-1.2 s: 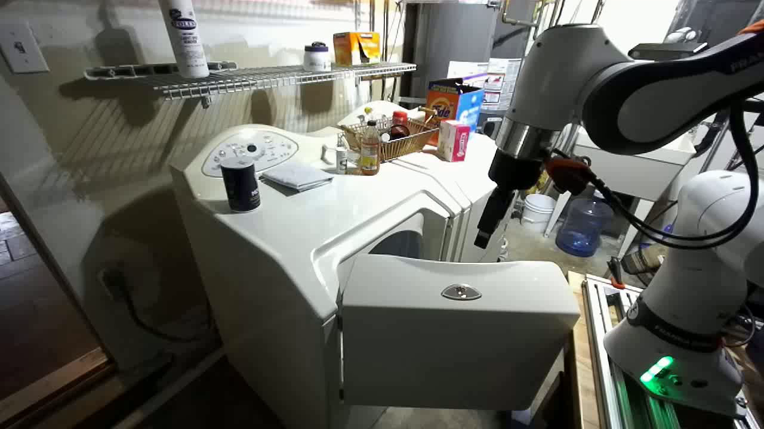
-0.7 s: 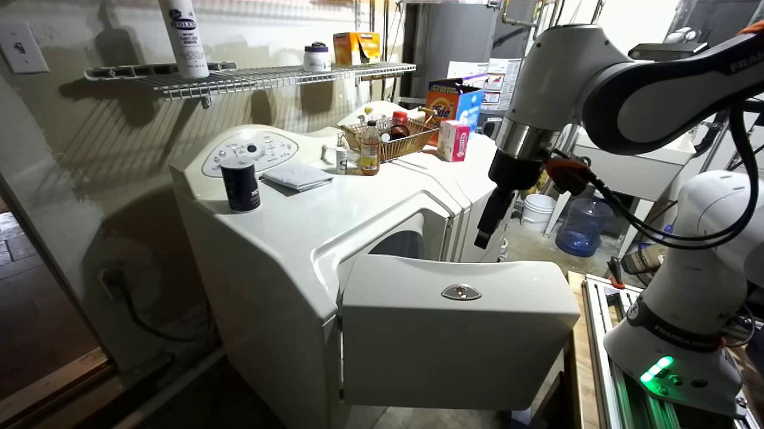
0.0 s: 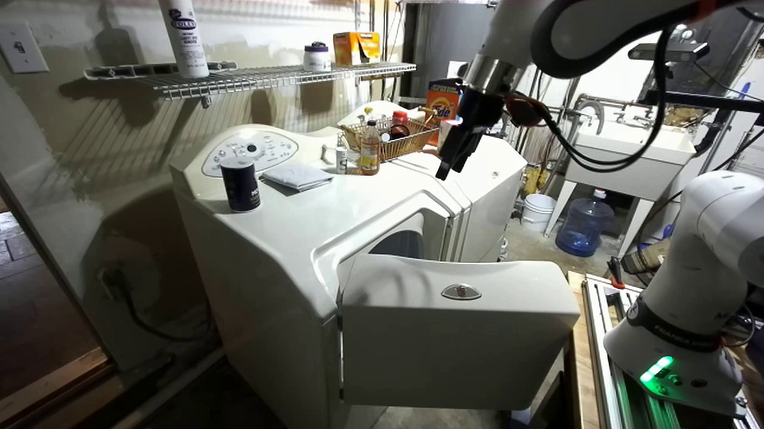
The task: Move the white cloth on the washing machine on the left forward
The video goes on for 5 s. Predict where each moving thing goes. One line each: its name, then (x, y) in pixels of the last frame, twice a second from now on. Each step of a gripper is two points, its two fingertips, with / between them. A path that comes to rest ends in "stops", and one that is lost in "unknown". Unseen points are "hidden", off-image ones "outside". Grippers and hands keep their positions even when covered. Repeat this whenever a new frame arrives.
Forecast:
gripper: (455, 170)/(440, 178) (400, 137)/(383, 142) (366, 121)/(347, 126) (343, 127)/(324, 133) (329, 136)/(307, 140) (324, 137)/(301, 140) (324, 138)/(301, 141) (323, 150)/(301, 154) (317, 160)/(296, 165) (320, 162)/(299, 168) (319, 171)/(298, 177)

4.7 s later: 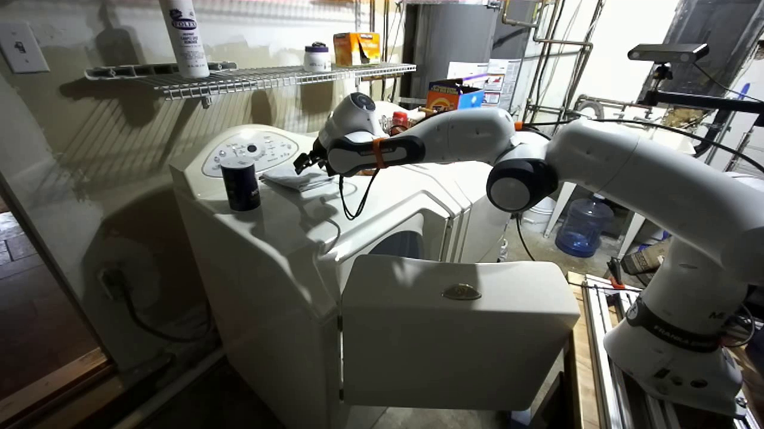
white folded cloth: (296, 178) (296, 178) (296, 178) (296, 178) (296, 178) (296, 178) (297, 178) (306, 183) (324, 192) (337, 198) (341, 199)
gripper: (319, 166)/(298, 172) (322, 175)/(301, 182) (326, 180)/(306, 187) (323, 176)/(303, 183) (317, 182)/(309, 185) (314, 185)/(312, 185) (314, 186)/(313, 186) (326, 190)/(325, 190) (347, 197)/(346, 197) (363, 199)/(362, 199) (365, 195)/(359, 198)

